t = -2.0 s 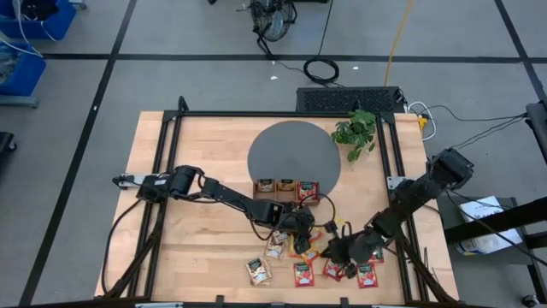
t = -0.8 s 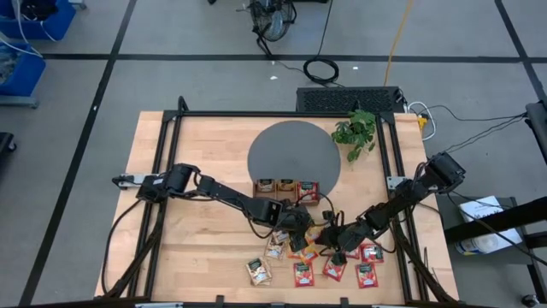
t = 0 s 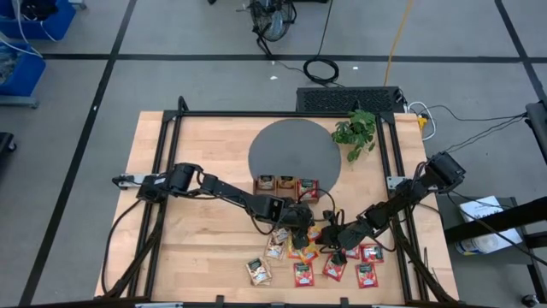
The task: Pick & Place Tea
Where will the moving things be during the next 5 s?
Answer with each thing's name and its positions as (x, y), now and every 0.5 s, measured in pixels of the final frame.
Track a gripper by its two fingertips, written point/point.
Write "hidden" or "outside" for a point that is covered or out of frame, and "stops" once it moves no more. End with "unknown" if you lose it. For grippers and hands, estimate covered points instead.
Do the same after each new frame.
yellow tea packet: (313, 232) (314, 232) (306, 243) (302, 249) (302, 248) (302, 247) (303, 248) (302, 243) (296, 220) (289, 196) (286, 182)
robot's left gripper: (302, 221)/(307, 231) (305, 226)/(306, 226) (301, 230)/(301, 230) (291, 241)/(291, 242) (291, 243)/(291, 243) (292, 241)/(292, 241) (292, 241)/(292, 241) (293, 238)/(293, 238) (286, 235)/(286, 241) (268, 251)/(269, 259) (263, 255)/(264, 261)
robot's right gripper: (322, 239)/(322, 239) (321, 240)/(321, 240) (321, 249)/(321, 249) (314, 251)/(313, 248) (301, 245)/(299, 232) (300, 247)/(297, 234) (299, 243)/(297, 234) (298, 237)/(298, 237) (295, 229)/(295, 229) (286, 197)/(286, 197) (289, 184)/(289, 184)

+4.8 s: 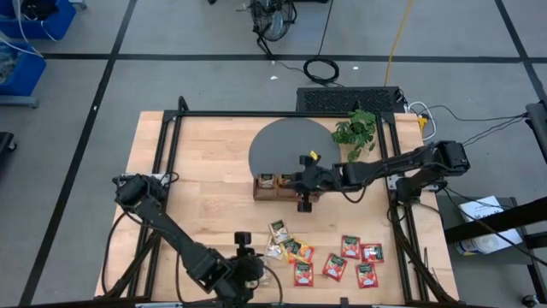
robot's left gripper: (264, 255)/(264, 261) (265, 253)/(265, 260) (268, 248)/(268, 254) (267, 250)/(267, 256) (270, 244)/(270, 250) (270, 243)/(270, 249) (269, 243)/(269, 249) (269, 242)/(269, 248) (268, 242)/(269, 248) (268, 241)/(269, 247) (271, 237)/(271, 243)
robot's right gripper: (285, 184)/(285, 184) (288, 185)/(288, 185) (286, 180)/(286, 180) (293, 180)/(293, 180) (292, 181)/(293, 177) (292, 183)/(293, 178) (297, 191)/(298, 189) (299, 187)/(299, 187) (297, 179)/(297, 179) (298, 191)/(298, 191) (299, 186)/(299, 186)

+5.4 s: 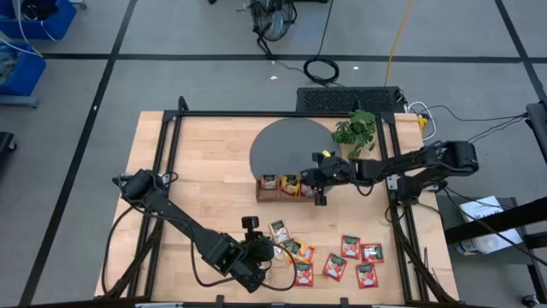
robot's left gripper: (271, 237)/(271, 243) (270, 238)/(271, 244) (271, 237)/(271, 243) (269, 236)/(270, 242) (269, 237)/(270, 242) (268, 237)/(269, 243) (265, 245)/(266, 251) (247, 253)/(248, 259) (243, 278)/(244, 284) (251, 268)/(252, 274) (252, 265)/(253, 271)
robot's right gripper: (297, 180)/(297, 180) (294, 195)/(294, 195) (293, 181)/(293, 181) (289, 182)/(289, 182) (285, 190)/(285, 190) (279, 179)/(279, 179) (280, 196)/(280, 196) (288, 246)/(288, 246) (268, 281)/(268, 281) (265, 277)/(265, 277) (266, 265)/(266, 264)

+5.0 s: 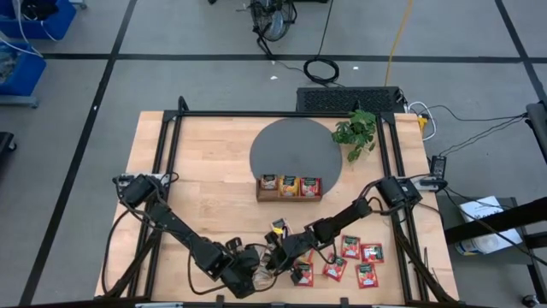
beige tea packet: (263, 268) (263, 267) (265, 266) (266, 264) (266, 262) (267, 260) (267, 260) (267, 262) (272, 254) (278, 244) (279, 239)
robot's left gripper: (252, 265)/(253, 271) (255, 263)/(255, 269) (258, 262)/(255, 274) (262, 254)/(259, 264) (264, 257)/(261, 263) (264, 260)/(263, 261) (259, 271)/(259, 271) (255, 273)/(255, 273) (266, 259)/(266, 259) (272, 245)/(272, 245) (274, 242)/(274, 242)
robot's right gripper: (266, 265)/(266, 264) (266, 263)/(266, 262) (268, 259)/(268, 259) (270, 261)/(270, 261) (269, 261)/(269, 261) (269, 261)/(268, 261) (275, 263)/(271, 257) (283, 254)/(278, 246) (287, 244)/(282, 239) (288, 245)/(283, 240) (284, 241)/(283, 239)

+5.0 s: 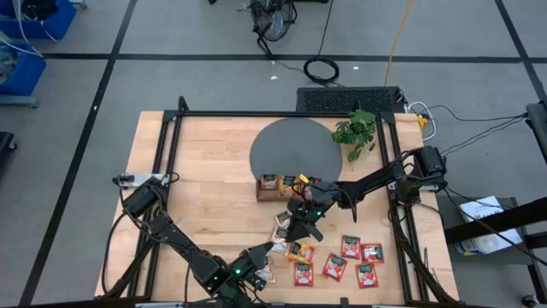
beige tea packet: (279, 239) (279, 235) (279, 210) (272, 186) stops
robot's left gripper: (274, 242)/(274, 242) (266, 241)/(266, 242) (244, 253)/(245, 256) (248, 254)/(249, 256) (249, 255)/(249, 256) (249, 254)/(249, 257) (250, 252)/(251, 255) (250, 253)/(251, 255) (249, 254)/(250, 257) (258, 262)/(258, 264) (295, 253)/(294, 256)
robot's right gripper: (284, 241)/(283, 239) (285, 236)/(284, 236) (282, 206)/(282, 206) (275, 181)/(275, 181) (272, 180)/(272, 180) (273, 181)/(273, 181) (271, 183)/(271, 182) (268, 177)/(268, 171) (276, 200)/(274, 194) (307, 248)/(307, 247) (327, 252)/(327, 252)

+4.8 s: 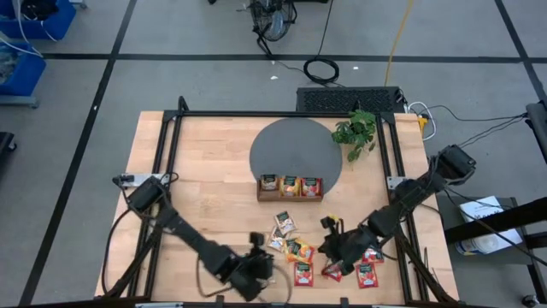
red tea packet: hidden (350, 247) (350, 247) (350, 247) (341, 246) (331, 246) (321, 245) (321, 241) (322, 239) stops
robot's left gripper: (274, 256)/(274, 258) (312, 243)/(311, 246) (315, 243)/(315, 246) (310, 258)/(310, 258) (309, 249)/(309, 251) (313, 245)/(314, 247) (313, 239)/(314, 245) (314, 233)/(315, 243) (316, 225)/(318, 235) (313, 225)/(316, 234) (311, 221)/(314, 230)
robot's right gripper: (317, 252)/(317, 252) (343, 257)/(343, 257) (355, 253)/(355, 253) (349, 250)/(349, 250) (342, 251)/(342, 251) (327, 249)/(327, 249) (316, 261)/(316, 261) (323, 254)/(323, 254) (322, 252)/(322, 252) (323, 249)/(323, 249) (327, 244)/(327, 244)

